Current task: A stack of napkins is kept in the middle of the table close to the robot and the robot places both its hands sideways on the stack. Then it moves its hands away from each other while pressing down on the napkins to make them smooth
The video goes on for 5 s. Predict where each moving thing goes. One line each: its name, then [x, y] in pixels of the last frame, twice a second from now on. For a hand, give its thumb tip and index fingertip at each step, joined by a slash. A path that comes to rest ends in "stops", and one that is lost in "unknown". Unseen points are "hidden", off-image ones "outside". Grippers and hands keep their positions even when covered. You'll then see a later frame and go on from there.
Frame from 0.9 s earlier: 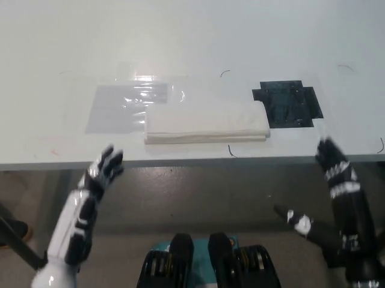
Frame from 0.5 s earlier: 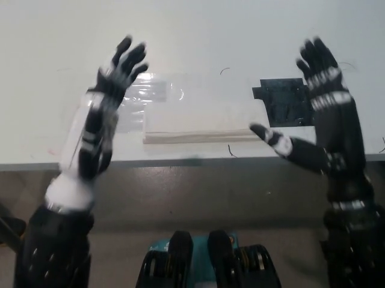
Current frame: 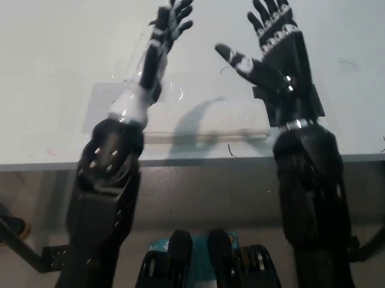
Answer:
left robot hand: [163, 8]/[174, 0] [195, 1]/[204, 1] [191, 13]/[200, 21] [182, 45]/[192, 55] [180, 61]/[189, 68] [139, 66]/[153, 70] [95, 68]/[114, 69] [62, 88]/[82, 82] [58, 154]/[79, 137] [77, 212]/[96, 189] [89, 218]/[107, 196]
right robot hand: [217, 47]/[279, 0] [226, 40]/[245, 2] [214, 60]/[222, 37] [208, 90]/[218, 69] [214, 97]/[224, 71] [239, 94]/[252, 68] [268, 97]/[285, 67] [301, 121]/[324, 79] [320, 169]/[359, 122] [278, 221]/[323, 162] [261, 232]/[300, 169]

